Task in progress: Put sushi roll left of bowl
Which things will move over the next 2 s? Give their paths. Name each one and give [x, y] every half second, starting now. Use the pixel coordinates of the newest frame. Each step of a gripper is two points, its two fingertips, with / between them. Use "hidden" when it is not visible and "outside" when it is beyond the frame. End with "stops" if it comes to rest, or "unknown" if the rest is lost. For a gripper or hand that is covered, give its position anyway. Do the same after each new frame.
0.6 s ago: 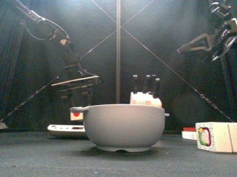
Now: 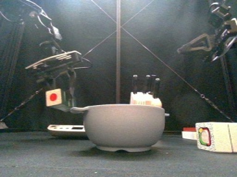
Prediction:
green sushi roll with red center: [60, 100] [33, 103] [20, 117] [19, 126] [18, 132]
left gripper: [54, 102]/[71, 100] [25, 104]/[47, 103] [9, 119]/[33, 119] [6, 126]/[33, 126] [2, 129]/[33, 128]

